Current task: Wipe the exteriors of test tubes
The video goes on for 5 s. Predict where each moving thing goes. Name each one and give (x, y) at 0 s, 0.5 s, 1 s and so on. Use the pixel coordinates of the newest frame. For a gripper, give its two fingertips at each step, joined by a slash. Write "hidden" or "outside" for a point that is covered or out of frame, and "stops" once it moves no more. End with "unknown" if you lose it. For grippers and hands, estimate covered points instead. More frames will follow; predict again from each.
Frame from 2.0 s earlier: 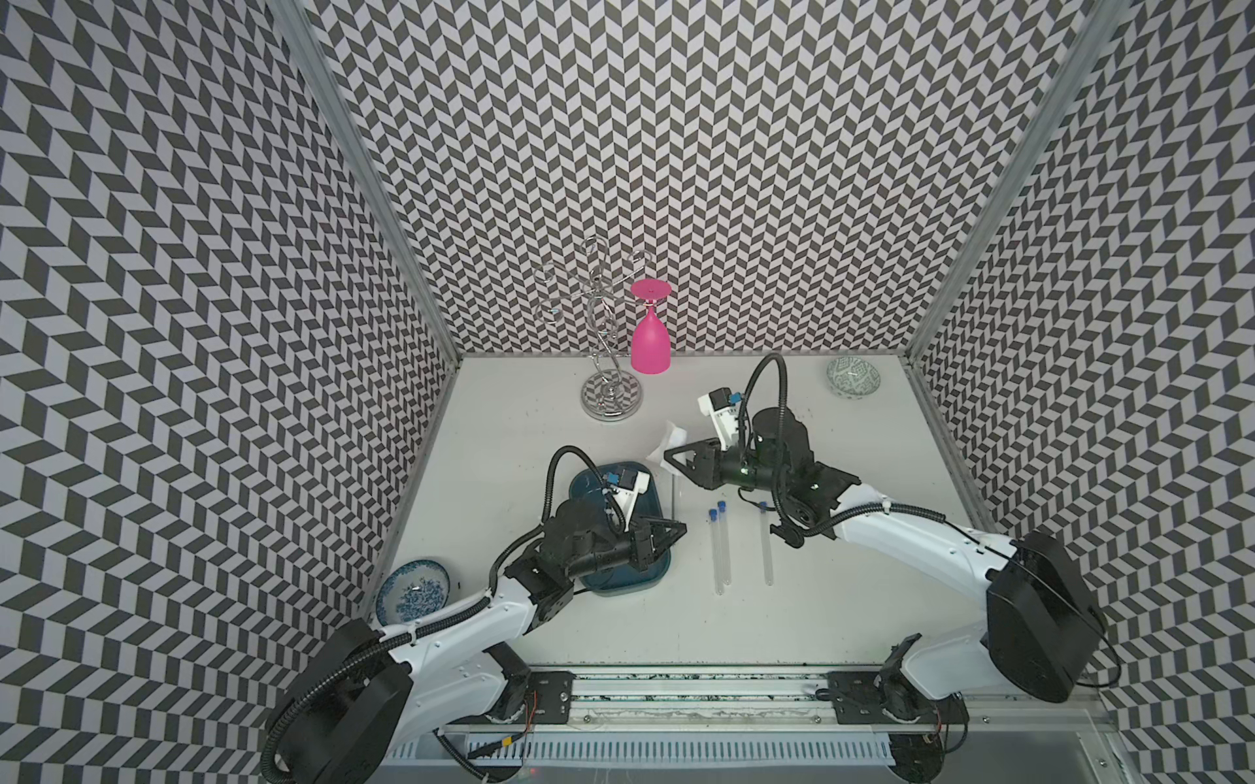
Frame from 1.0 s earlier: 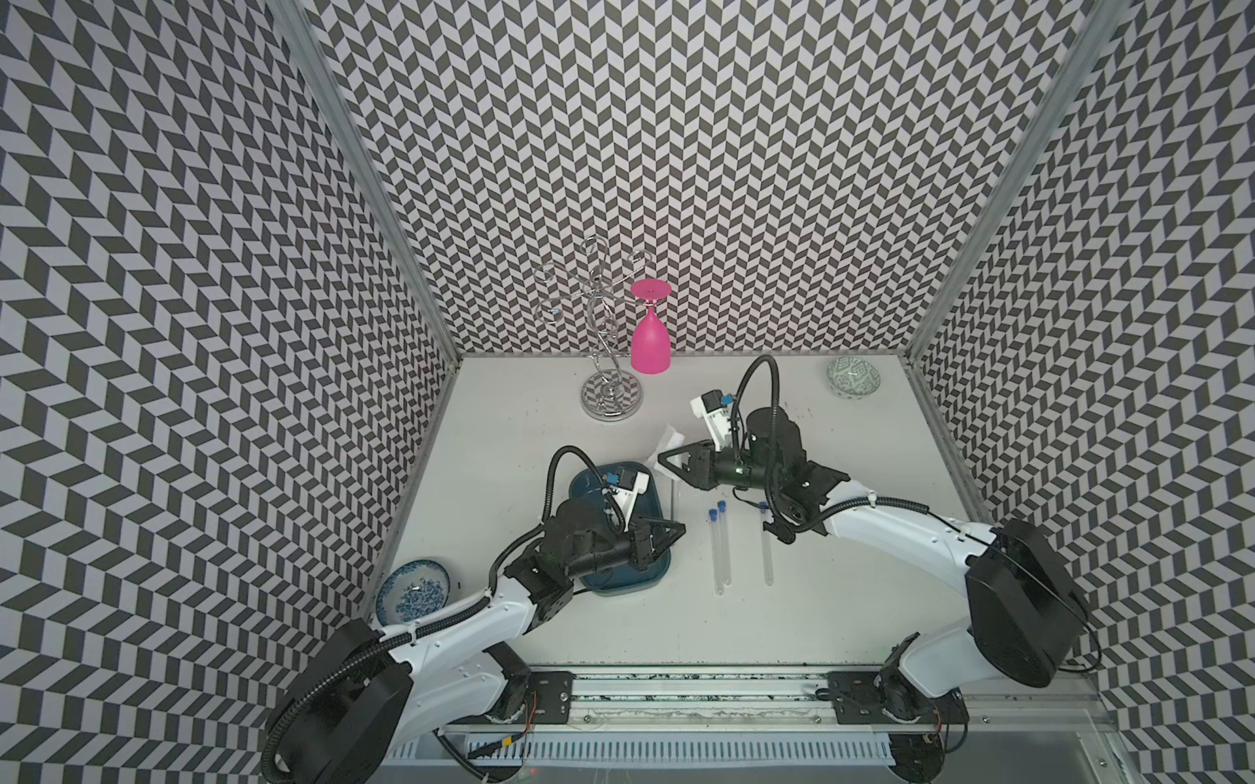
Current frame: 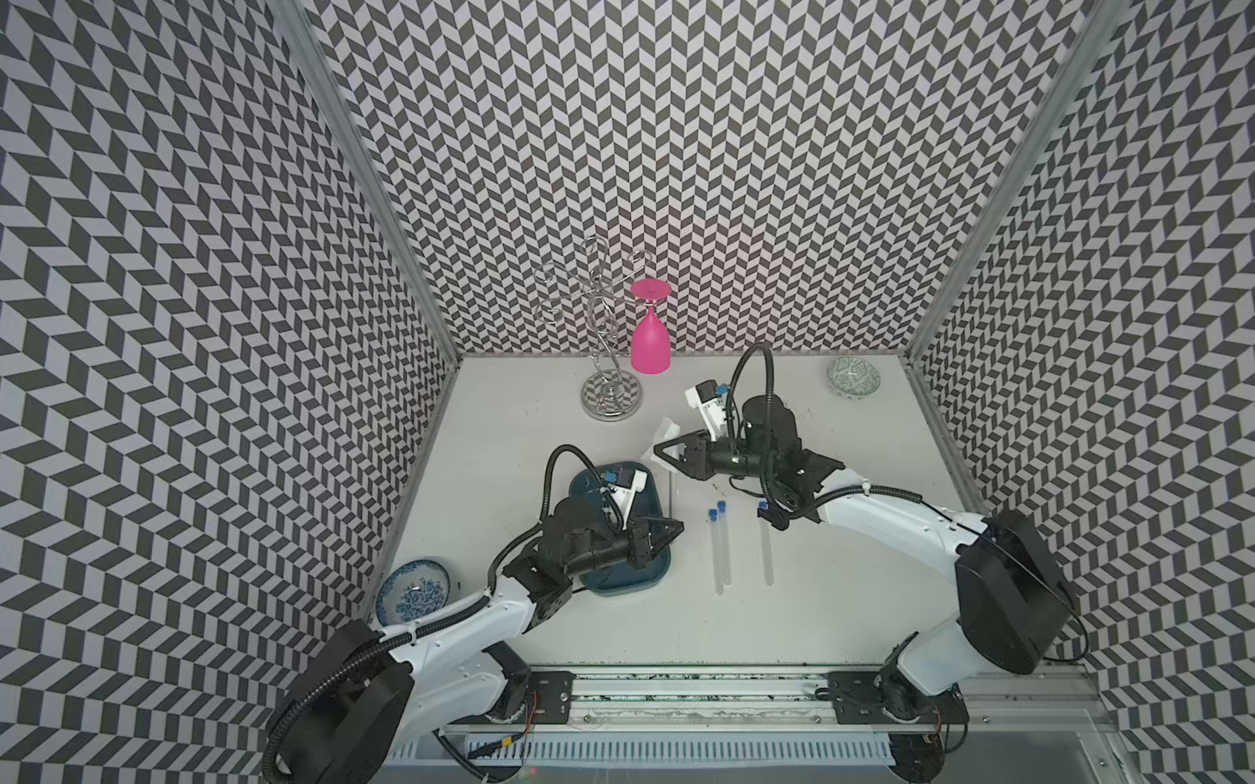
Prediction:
white wipe: (665, 443) (677, 465) (677, 463) (678, 464) (674, 460) (673, 459) (670, 457) (666, 459) (665, 462) (665, 476) (663, 482)
right gripper: (653, 445)/(653, 451) (665, 470)/(665, 476) (660, 468)/(663, 476) (659, 477)/(663, 486) (662, 493)/(664, 503) (667, 490)/(671, 500) (673, 471)/(675, 482) (669, 472)/(671, 482) (670, 475)/(674, 484) (665, 498)/(669, 506) (672, 489)/(674, 496)

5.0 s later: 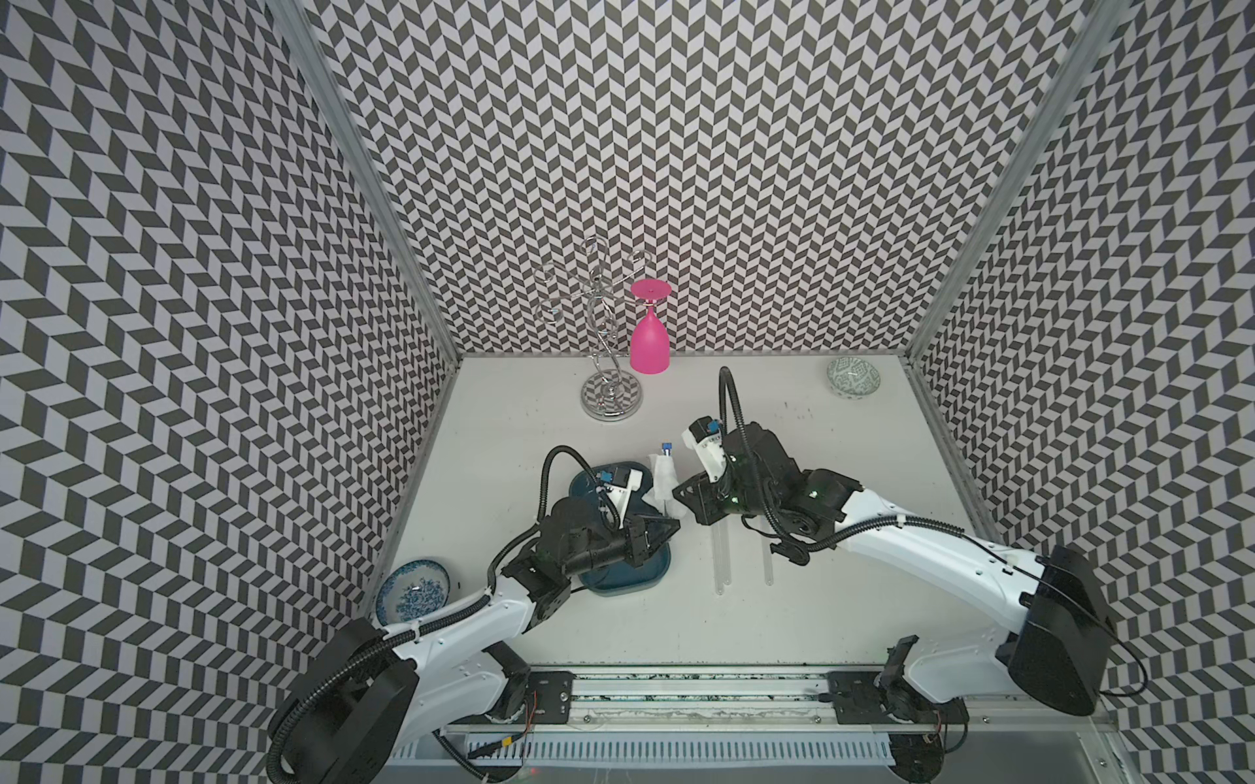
white wipe: (663, 482) (663, 492) (660, 493) (655, 478) (654, 470) (661, 485) (662, 495) (660, 486) (660, 496) (671, 505) (679, 513)
left gripper: (680, 521)/(680, 527) (680, 521)/(680, 527) (680, 521)/(680, 527) (679, 515)/(679, 521) (679, 514)/(679, 520) (682, 524)/(682, 530) (682, 527)/(682, 532) (681, 524)/(681, 530) (680, 526)/(680, 532) (677, 522)/(677, 529) (676, 493)/(676, 502)
right gripper: (673, 488)/(675, 496) (667, 490)/(669, 498) (658, 487)/(660, 493) (653, 466)/(654, 472) (653, 456)/(653, 462) (657, 474)/(657, 480) (659, 485)/(659, 491) (658, 477)/(658, 483) (658, 491)/(658, 497) (667, 500)/(667, 506) (678, 506)/(678, 512)

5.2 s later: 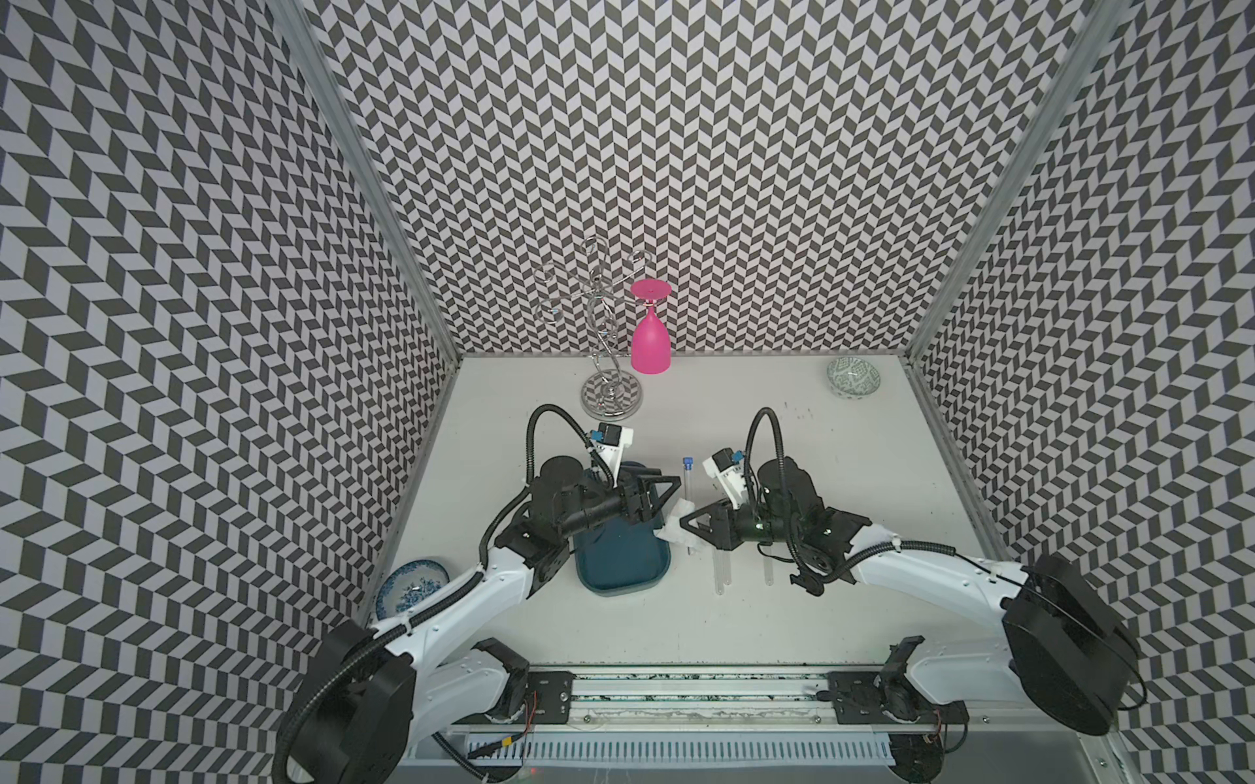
white wipe: (677, 523) (678, 527) (680, 527) (682, 539) (690, 544) (698, 558) (700, 581) (699, 603) (704, 620) stops
blue-capped test tube: (688, 504) (688, 510) (691, 508) (674, 471) (641, 491) (630, 516) stops
left gripper: (678, 476)/(678, 486) (700, 482)/(700, 488) (703, 479)/(703, 485) (683, 442)/(683, 448) (646, 463)/(646, 468) (635, 488)/(635, 494) (638, 493)/(638, 500) (641, 472)/(640, 483) (639, 475)/(637, 486) (639, 500)/(637, 510) (646, 505)/(644, 515)
right gripper: (678, 517)/(678, 523) (678, 523)/(678, 529) (681, 520)/(681, 526) (685, 534)/(685, 540) (692, 538)/(692, 544) (699, 551)/(699, 557) (703, 574)/(703, 580) (691, 579)/(694, 586) (701, 537)/(705, 549) (724, 510)/(726, 525) (722, 511)/(725, 523)

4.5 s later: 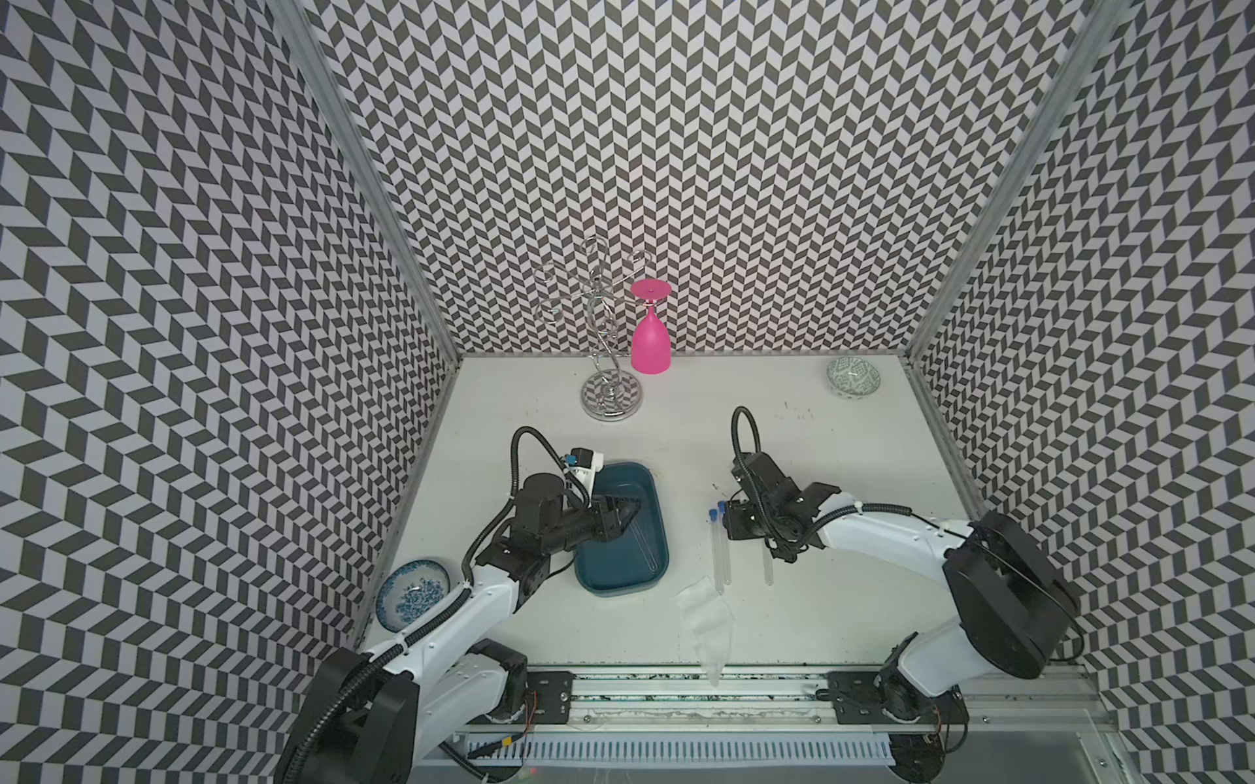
white wipe: (706, 625) (706, 625) (706, 625) (706, 625) (706, 625) (706, 625) (706, 625) (706, 626) (706, 628) (697, 597) (702, 524)
blue-capped test tube: (726, 543) (729, 541) (733, 539) (721, 516) (699, 477) (695, 478) (682, 474) (647, 464) (644, 472) (643, 476) (658, 486)
left gripper: (639, 500)/(637, 510) (646, 505)/(644, 515) (652, 510)/(650, 520) (675, 514)/(675, 524) (704, 516)/(707, 525) (711, 510)/(711, 515) (694, 507)/(694, 513) (662, 499)/(662, 505) (659, 507)/(659, 513) (657, 512)/(657, 517) (668, 521)/(668, 527)
right gripper: (724, 510)/(726, 525) (722, 511)/(725, 523) (720, 513)/(724, 520) (713, 490)/(715, 496) (694, 450)/(694, 456) (695, 452)/(697, 461) (706, 473)/(713, 487) (697, 568)/(706, 581) (689, 598)/(696, 608) (691, 580)/(696, 588) (705, 503)/(708, 510)

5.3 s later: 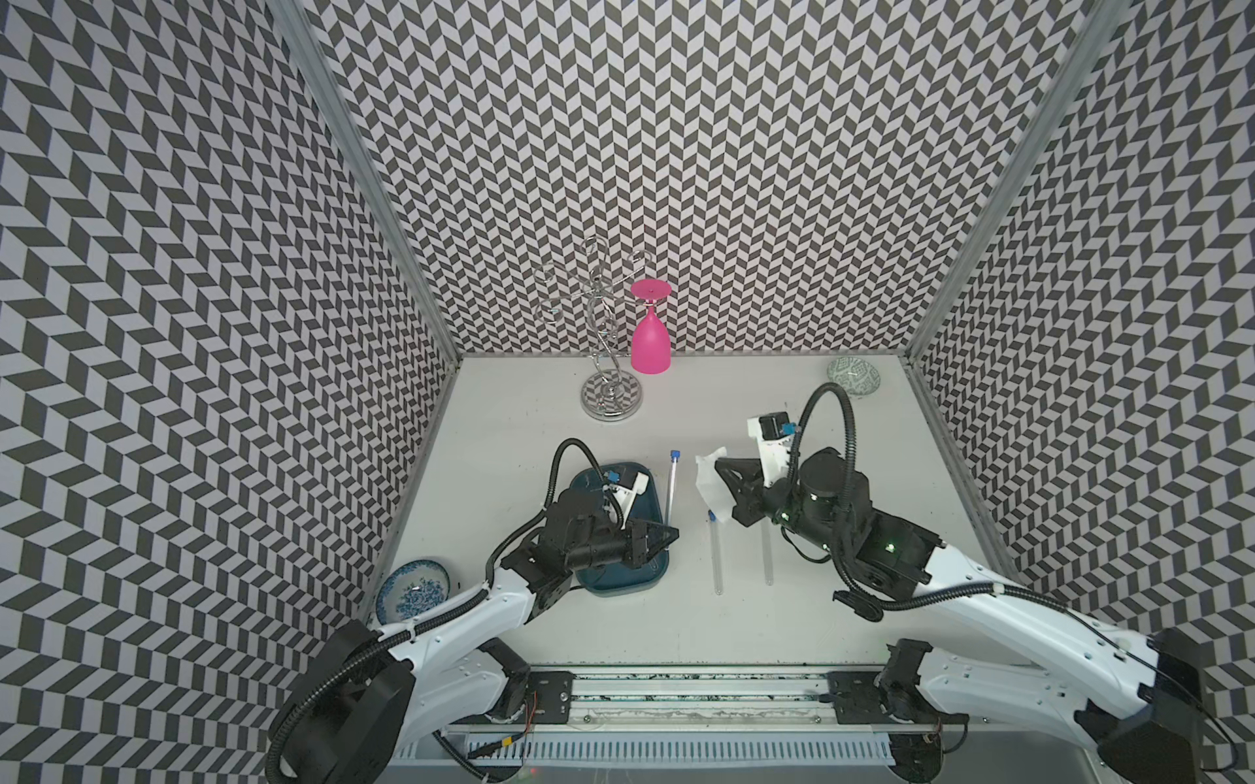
white wipe: (712, 482) (675, 492) (680, 503) (687, 505) (688, 504) (687, 492) (683, 468) (677, 456) (674, 450) (676, 458) (681, 472)
blue-capped test tube: (671, 494) (680, 500) (687, 501) (690, 499) (690, 497) (691, 495) (691, 494) (687, 494) (686, 493) (685, 502) (687, 517)
left gripper: (678, 529)/(678, 535) (693, 538)/(693, 544) (695, 540)/(695, 546) (698, 536)/(698, 542) (698, 533)/(698, 539) (699, 531)/(699, 537) (700, 532)/(700, 538) (699, 533)/(699, 539) (697, 533)/(697, 539) (697, 544)/(697, 550) (699, 560)/(699, 566)
right gripper: (714, 461)/(716, 466) (670, 462)/(676, 467) (664, 456)/(681, 449) (686, 452)/(706, 444) (686, 497)/(699, 499) (680, 500)/(684, 506) (672, 474)/(672, 480) (670, 462)/(670, 468) (668, 456)/(668, 462) (669, 464)/(669, 470) (672, 479)/(672, 485)

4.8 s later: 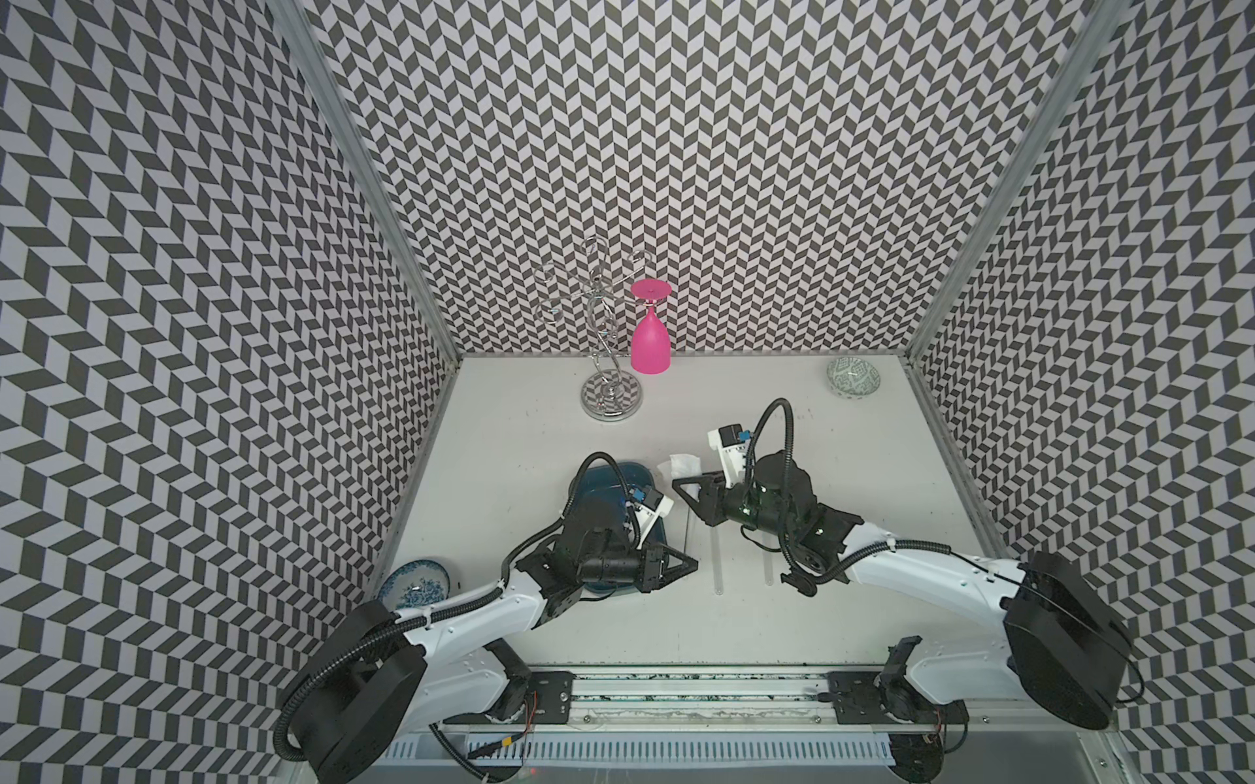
left gripper: (698, 561)/(698, 566) (700, 559)/(700, 564) (696, 545)/(696, 551) (694, 537)/(694, 543) stops
right gripper: (673, 480)/(673, 486) (671, 476)/(671, 482) (671, 491)/(673, 498) (672, 501)/(677, 509) (680, 492)/(689, 500) (678, 471)/(683, 479) (679, 466)/(682, 474) (678, 478)/(680, 485) (664, 493)/(667, 500) (656, 500)/(662, 511) (669, 510)/(675, 518)

